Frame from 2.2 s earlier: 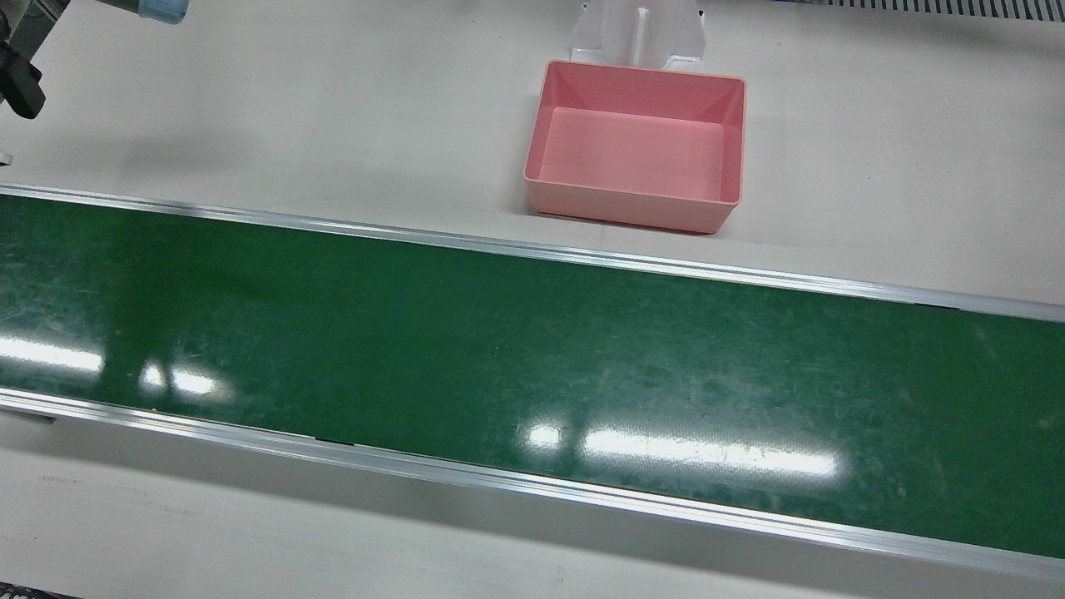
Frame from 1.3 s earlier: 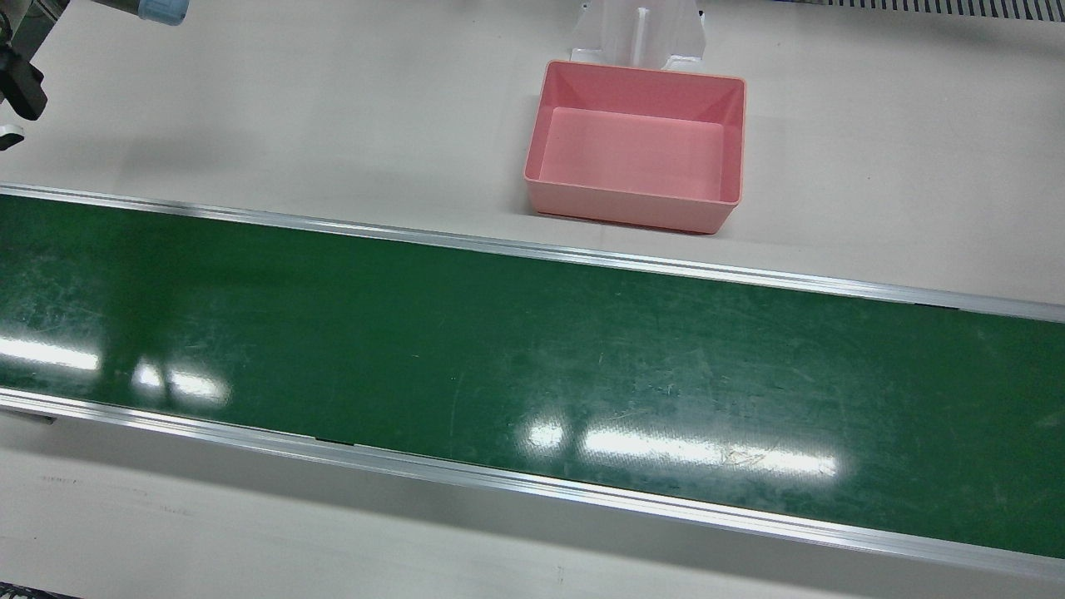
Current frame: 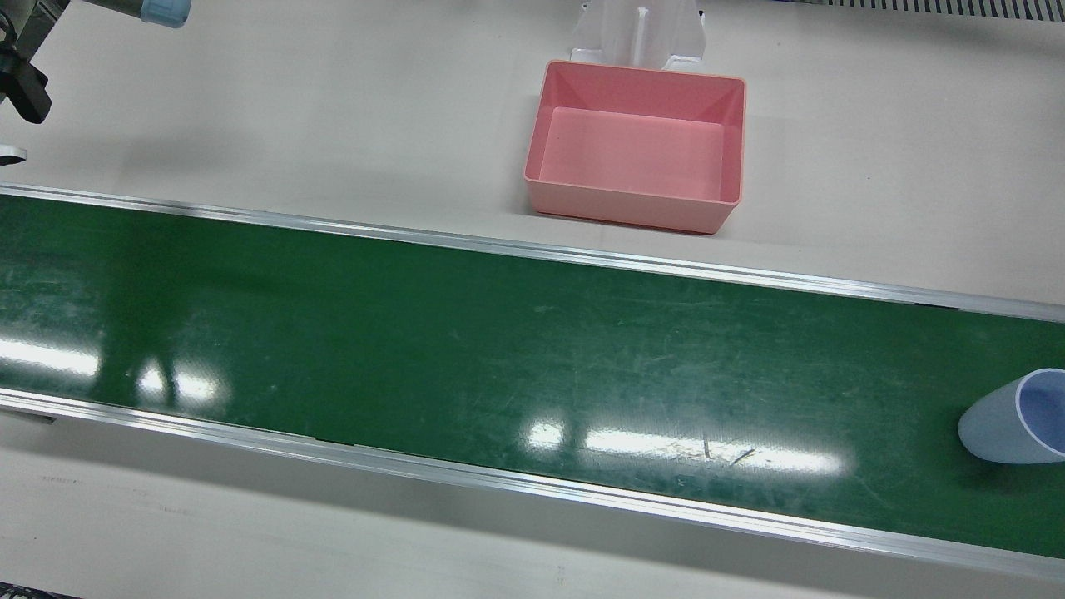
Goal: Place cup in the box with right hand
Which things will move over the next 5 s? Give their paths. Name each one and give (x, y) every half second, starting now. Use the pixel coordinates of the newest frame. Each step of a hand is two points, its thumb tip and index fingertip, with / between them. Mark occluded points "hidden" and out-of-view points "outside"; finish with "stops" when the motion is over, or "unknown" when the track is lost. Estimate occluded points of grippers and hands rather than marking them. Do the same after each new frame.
light blue plastic cup: (1032, 418) (913, 400) (790, 381) (669, 364) (551, 348) (437, 332) (332, 318) (233, 306) (139, 294) (66, 279) (31, 261)
white five-fingered robot hand: (25, 156)/(0, 266) (37, 162)/(0, 278) (53, 171)/(0, 297) (68, 183)/(0, 314) (80, 198)/(0, 328) (86, 206)/(0, 332) (91, 207)/(4, 334) (95, 202)/(11, 338) (98, 212)/(18, 341) (94, 235)/(21, 336) (79, 244)/(20, 312)

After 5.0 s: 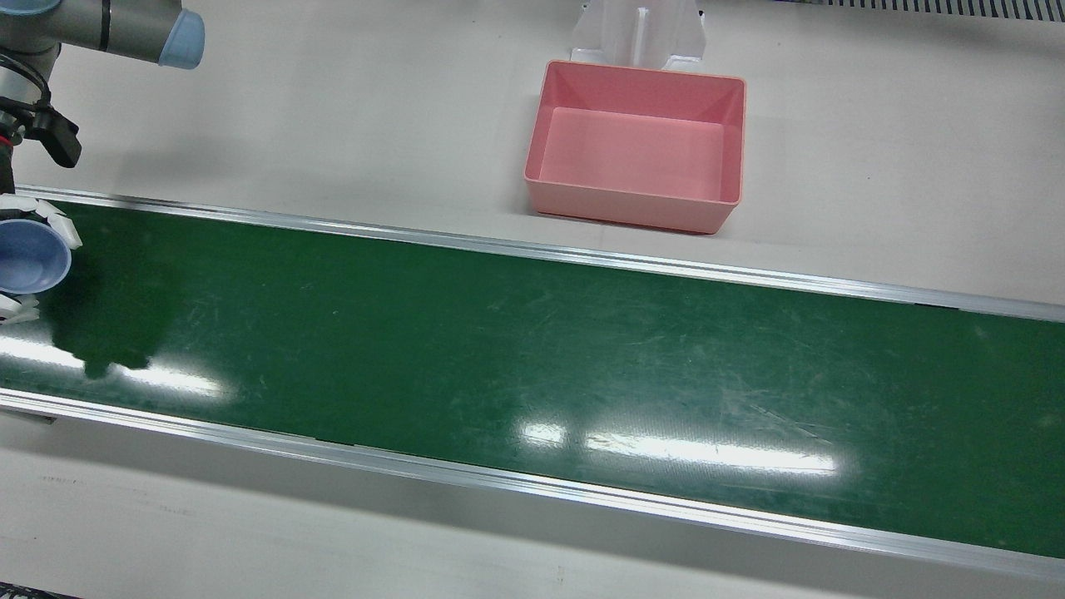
light blue plastic cup: (28, 260) (189, 172) (351, 84) (446, 76) (515, 100) (574, 119) (594, 117) (614, 115) (626, 113) stops
white five-fingered robot hand: (78, 245)/(20, 310) (191, 150)/(209, 214) (305, 56)/(398, 119) (404, 24)/(510, 79) (498, 18)/(591, 62) (539, 23)/(612, 60) (351, 77)/(373, 124) (162, 131)/(134, 189) (48, 165)/(0, 235) (29, 174)/(0, 259) (17, 180)/(0, 275)

